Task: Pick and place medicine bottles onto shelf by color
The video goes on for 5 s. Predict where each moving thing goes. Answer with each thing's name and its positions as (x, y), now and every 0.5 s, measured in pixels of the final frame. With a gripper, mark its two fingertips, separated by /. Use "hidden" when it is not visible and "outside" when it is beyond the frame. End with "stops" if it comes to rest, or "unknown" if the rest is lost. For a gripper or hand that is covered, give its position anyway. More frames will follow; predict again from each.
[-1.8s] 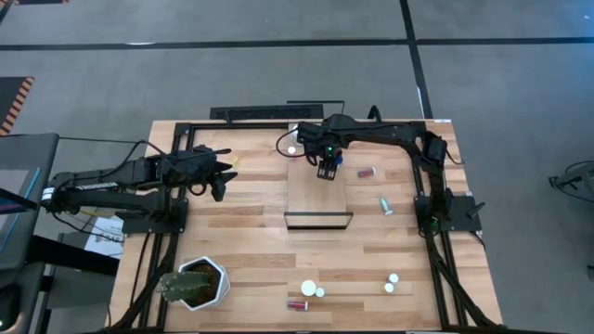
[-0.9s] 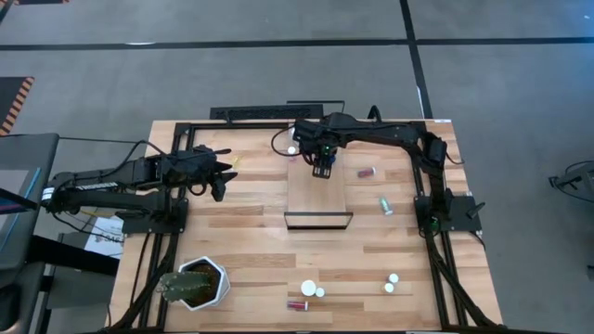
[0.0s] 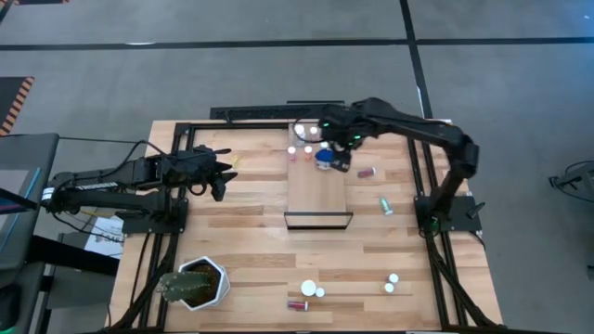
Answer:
robot's right gripper: (339, 158)/(345, 142) (384, 191)/(396, 178) (391, 230)/(404, 219) (392, 267)/(406, 256) (392, 275)/(405, 264) (396, 285)/(407, 271) (387, 290)/(399, 278) (384, 292)/(396, 280) (386, 288)/(392, 283) (389, 257)/(396, 250) (376, 203)/(382, 197)

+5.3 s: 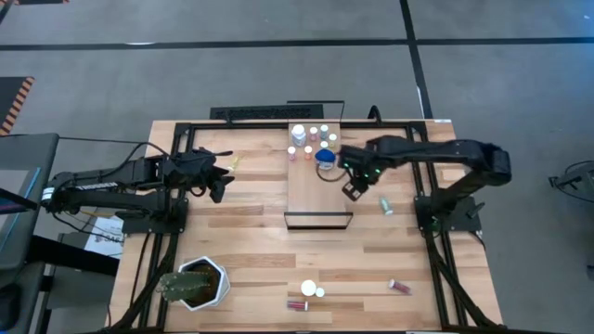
robot's right gripper: (357, 188)/(363, 182) (332, 175)/(336, 168) (314, 175)/(317, 167) (310, 175)/(312, 166) (310, 175)/(311, 166) (308, 173)/(309, 163) (315, 174)/(317, 160) (342, 180)/(345, 166) (377, 198)/(382, 184) (387, 214)/(387, 200) (386, 212)/(392, 200)

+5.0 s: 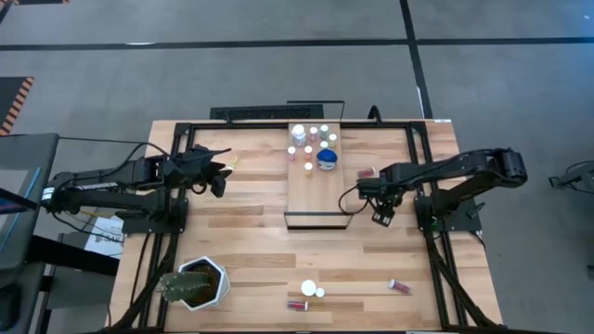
teal medicine bottle: hidden hidden (387, 204) (384, 203) (376, 187) (377, 186) (375, 186) hidden hidden hidden hidden
robot's right gripper: (386, 212)/(392, 200) (383, 210)/(390, 199) (381, 206)/(390, 199) (378, 197)/(387, 198) (373, 182)/(382, 183) (374, 174)/(374, 166) (377, 176)/(371, 169) (377, 178)/(371, 174) (376, 181)/(370, 177) (378, 183)/(372, 179) (372, 188)/(370, 181)

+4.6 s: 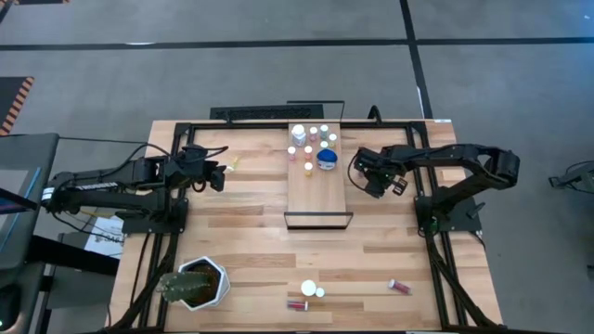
teal medicine bottle: hidden hidden hidden (367, 189) hidden hidden (358, 178) hidden hidden (305, 168) (298, 169)
robot's left gripper: (219, 163)/(225, 167) (219, 163)/(225, 167) (219, 163)/(225, 167) (219, 163)/(225, 167) (218, 163)/(225, 167) (218, 162)/(225, 166) (219, 161)/(226, 165) (233, 150)/(239, 156) (263, 158)/(267, 165) (280, 166)/(282, 176) (279, 165)/(282, 181)
robot's right gripper: (378, 183)/(372, 179) (371, 189)/(370, 182) (373, 186)/(370, 179) (373, 191)/(369, 182) (371, 194)/(367, 185) (370, 191)/(370, 185) (362, 187)/(364, 182) (352, 169)/(354, 164) (338, 155)/(340, 149) (312, 173)/(313, 166) (291, 176)/(292, 169)

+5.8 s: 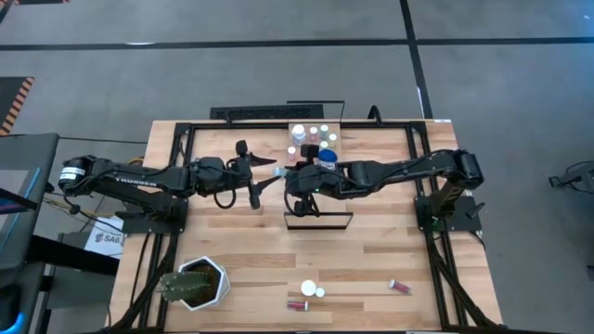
robot's left gripper: (277, 161)/(281, 175) (280, 170)/(281, 177) (280, 170)/(281, 177) (288, 167)/(290, 173) (293, 165)/(295, 170) stops
robot's right gripper: (286, 176)/(287, 169) (286, 177)/(287, 170) (296, 184)/(297, 168) (338, 169)/(344, 155) (359, 169)/(365, 156) stops

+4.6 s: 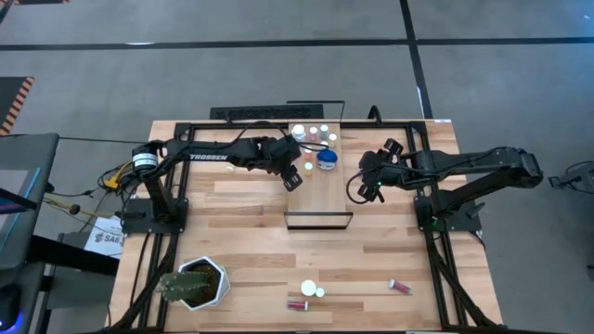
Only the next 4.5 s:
robot's left gripper: (291, 164)/(295, 169) (291, 163)/(294, 169) (291, 165)/(294, 170) (291, 162)/(295, 167) (291, 162)/(295, 168) (292, 162)/(296, 169) (292, 157)/(296, 165) (245, 158)/(251, 164) (230, 159)/(238, 163) (229, 161)/(236, 165)

